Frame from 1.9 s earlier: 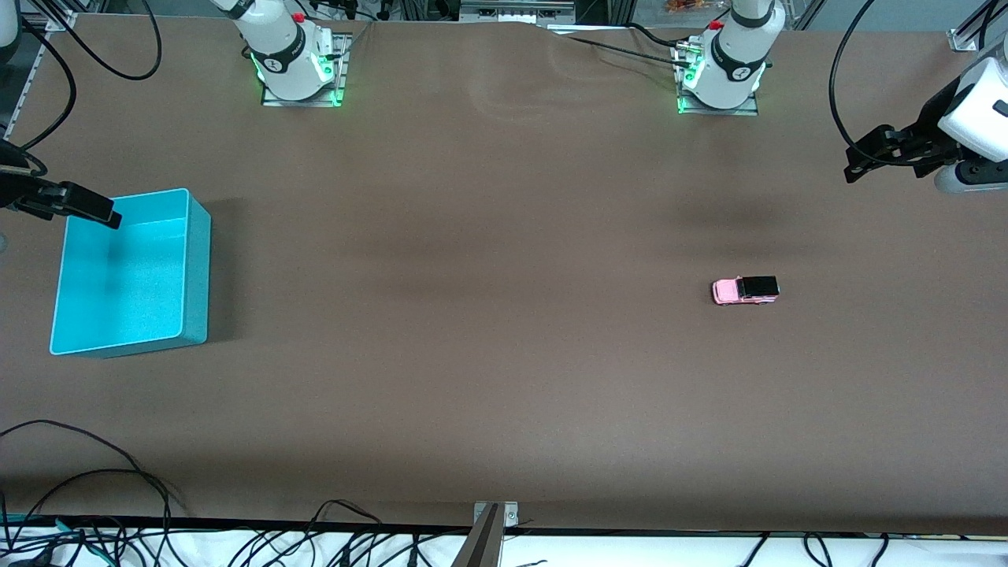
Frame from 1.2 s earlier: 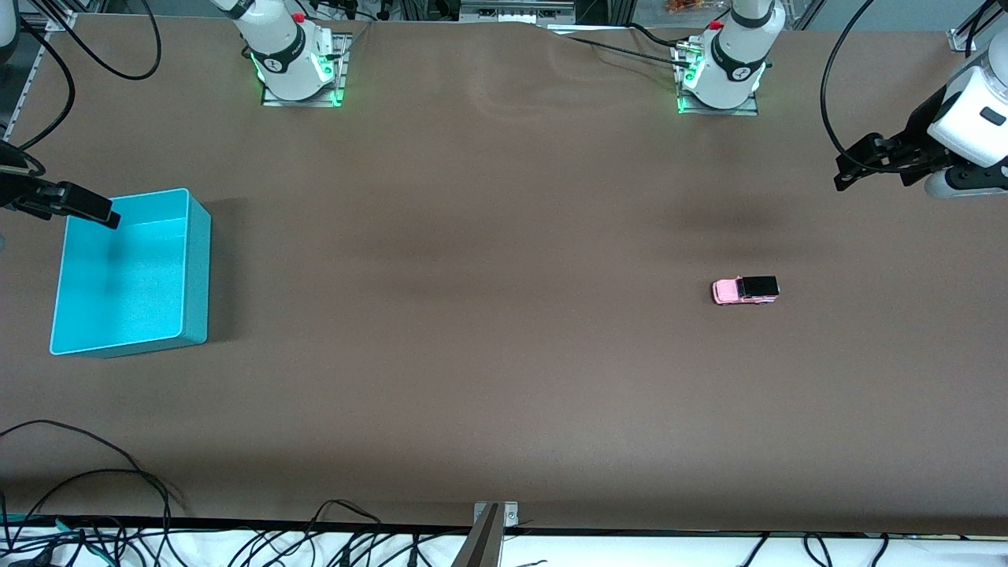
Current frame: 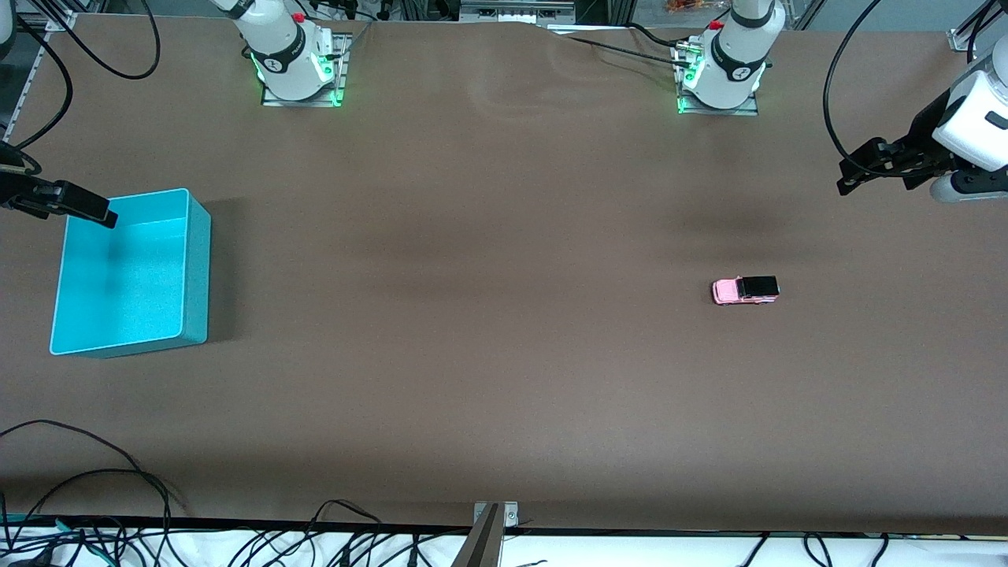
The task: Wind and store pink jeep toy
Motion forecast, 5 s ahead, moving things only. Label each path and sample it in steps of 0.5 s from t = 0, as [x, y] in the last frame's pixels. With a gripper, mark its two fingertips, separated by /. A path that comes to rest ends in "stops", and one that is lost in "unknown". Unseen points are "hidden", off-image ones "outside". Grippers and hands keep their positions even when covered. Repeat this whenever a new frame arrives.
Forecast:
robot's left gripper: [843, 188]/[903, 183] [846, 191]/[906, 186] [845, 194]/[905, 189] [847, 195]/[906, 189] [834, 201]/[891, 196] [827, 209]/[882, 204] [801, 240]/[851, 235] [771, 262]/[816, 257] [749, 271]/[791, 266] [752, 263]/[794, 278] [745, 254]/[772, 287]

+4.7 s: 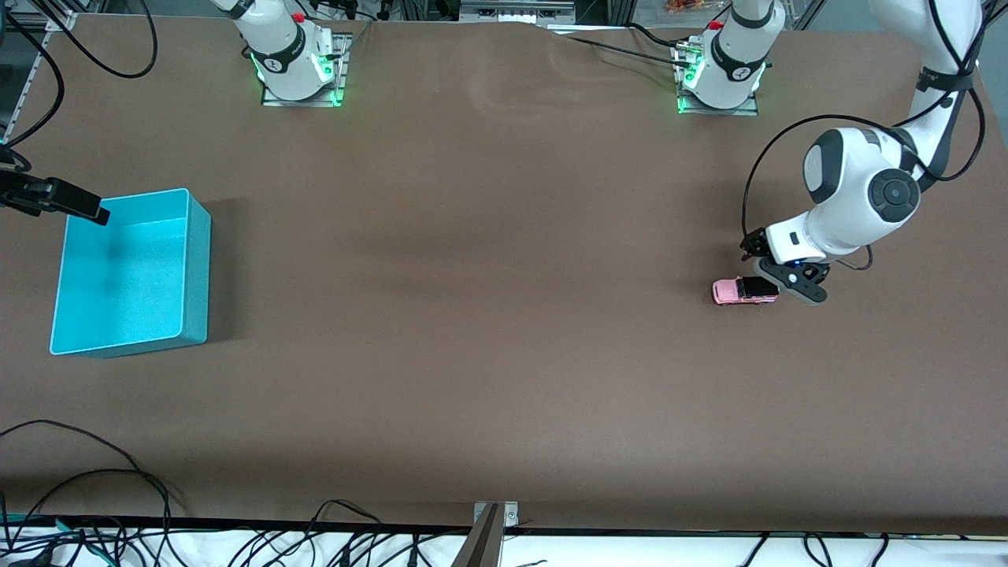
pink toy jeep: [745, 290] [745, 290] [745, 290] [745, 290] [727, 286] [710, 281] [701, 279] [704, 278] [708, 277] [729, 278] [754, 278]
robot's left gripper: [746, 257]/[784, 280] [748, 255]/[769, 291] [746, 261]/[756, 299] [745, 269]/[752, 300] [748, 278]/[752, 299] [713, 271]/[717, 292] [705, 269]/[709, 290] [706, 266]/[710, 287] [708, 266]/[711, 287] [726, 268]/[729, 289] [752, 269]/[754, 290]

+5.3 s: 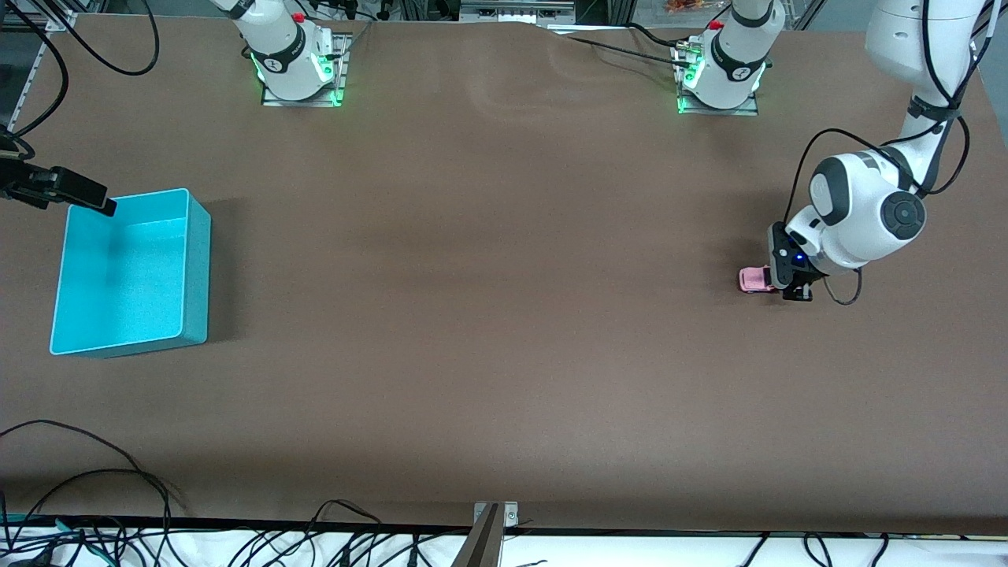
pink toy jeep: [772, 279] [802, 279] [810, 277] [764, 272] [718, 268] [656, 260] [558, 246] [459, 232] [375, 217] [321, 208] [308, 206]
robot's left gripper: [774, 270]/[776, 290] [805, 269]/[807, 289] [815, 267]/[818, 290] [823, 270]/[828, 309] [848, 274]/[855, 317] [866, 277]/[878, 320] [872, 275]/[890, 318] [868, 262]/[899, 303] [858, 243]/[902, 279] [863, 231]/[911, 264] [862, 208]/[916, 237]
robot's right gripper: [50, 203]/[111, 210] [50, 202]/[111, 209] [48, 202]/[109, 208] [47, 201]/[108, 208] [50, 198]/[110, 205] [50, 198]/[111, 205] [48, 198]/[109, 205] [47, 199]/[109, 206] [51, 202]/[112, 209] [62, 203]/[122, 208] [76, 204]/[137, 208]

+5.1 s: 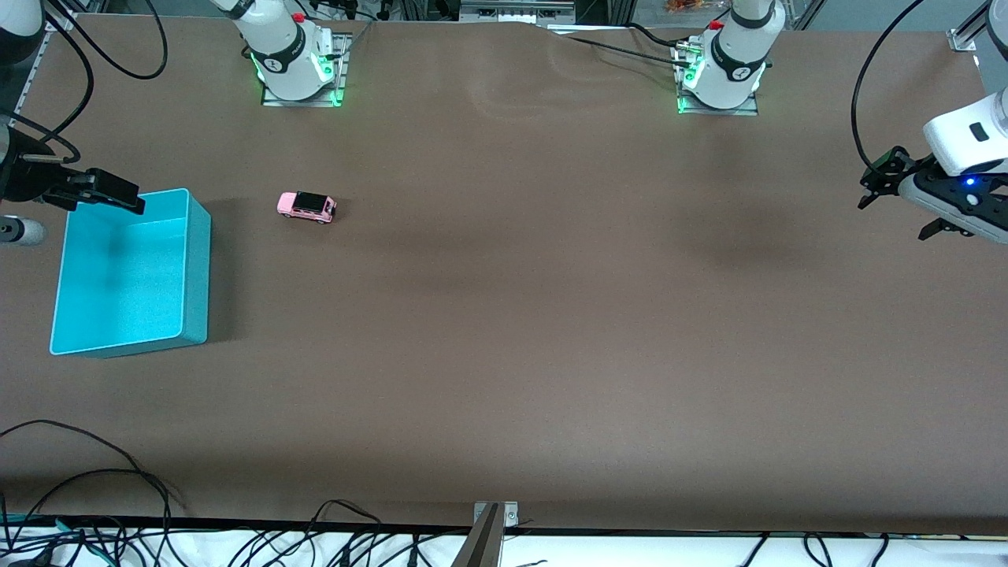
robot's left gripper: [865, 204]/[920, 232] [875, 186]/[934, 207] [868, 178]/[929, 189] [870, 166]/[934, 176] [847, 167]/[910, 173] [850, 167]/[914, 170] [846, 165]/[909, 170] [843, 167]/[905, 172] [844, 173]/[907, 176] [850, 177]/[913, 180] [879, 189]/[945, 189]
robot's right gripper: [78, 205]/[139, 208] [94, 212]/[154, 214] [143, 222]/[198, 222] [182, 220]/[233, 216] [219, 223]/[265, 209] [249, 227]/[285, 201] [272, 220]/[298, 188] [299, 217]/[319, 184] [306, 218]/[322, 184] stops

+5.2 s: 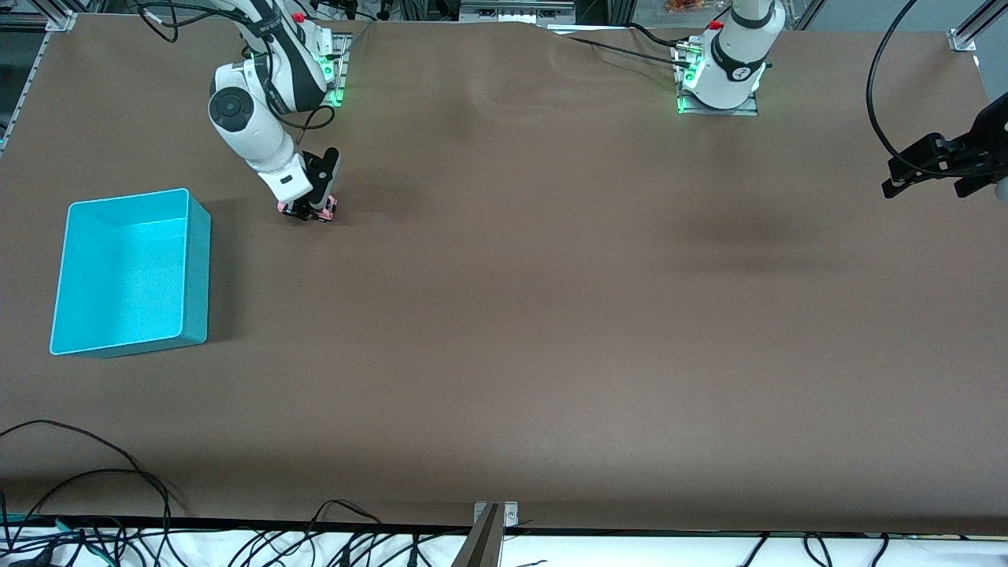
pink toy jeep: [307, 206] [301, 203] [277, 206] [240, 207] [186, 212] [159, 219] [141, 225] [128, 231] [140, 236] [146, 240] [148, 243]
robot's right gripper: [313, 217]/[322, 194] [305, 213]/[313, 194] [280, 218]/[289, 198] [238, 217]/[250, 195] [184, 224]/[197, 202] [160, 233]/[168, 209] [135, 236]/[137, 213] [138, 246]/[139, 224] [149, 250]/[150, 228] [155, 252]/[156, 228] [144, 263]/[147, 230]

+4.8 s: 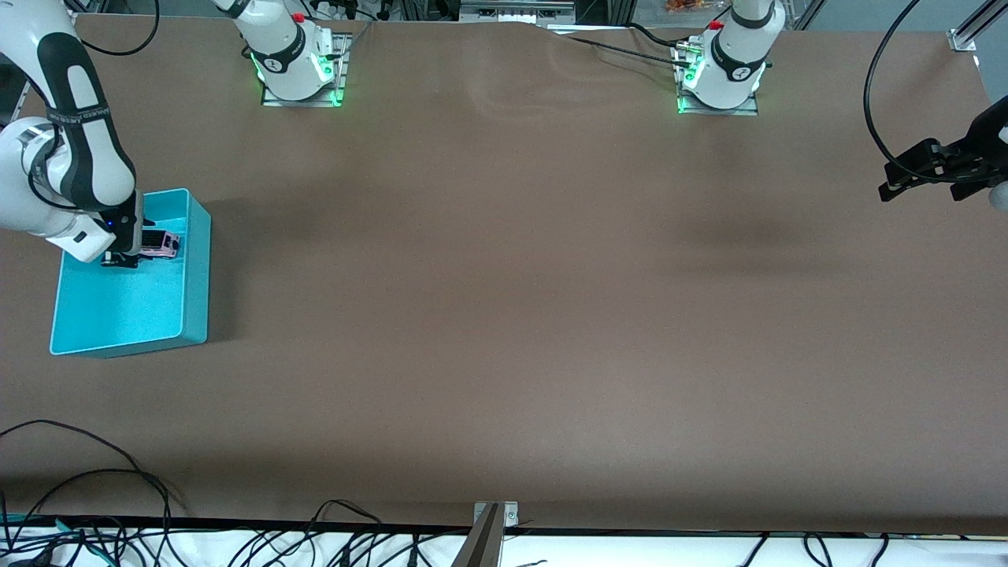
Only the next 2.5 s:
robot's right gripper: [148, 258]/[150, 226] [137, 264]/[147, 227] [134, 263]/[159, 223] [129, 253]/[170, 221] [121, 230]/[174, 215] [87, 220]/[148, 215]

